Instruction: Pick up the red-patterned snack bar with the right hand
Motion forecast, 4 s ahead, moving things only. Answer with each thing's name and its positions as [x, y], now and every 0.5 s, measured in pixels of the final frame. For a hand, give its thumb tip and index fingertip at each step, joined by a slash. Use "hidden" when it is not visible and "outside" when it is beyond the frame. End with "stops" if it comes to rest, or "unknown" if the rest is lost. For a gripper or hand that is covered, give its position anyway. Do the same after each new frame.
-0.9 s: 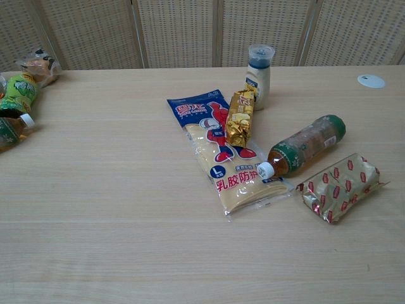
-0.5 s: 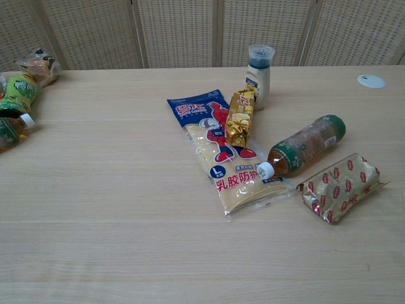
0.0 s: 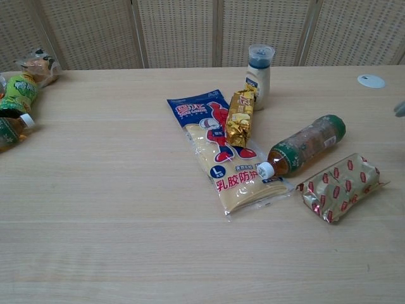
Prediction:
gold snack pack with red pattern: [342, 187] [342, 187] [341, 187] [342, 186] [355, 190] [375, 188] [371, 132] [352, 70] [327, 27]
right robot hand: [404, 177]/[396, 115] [397, 199]/[347, 139] [384, 208]/[333, 157] [378, 212]/[328, 167] [376, 210]/[337, 177] [392, 193]/[366, 173] [394, 136]/[362, 114] [380, 73]/[343, 48] [358, 30]/[318, 3]

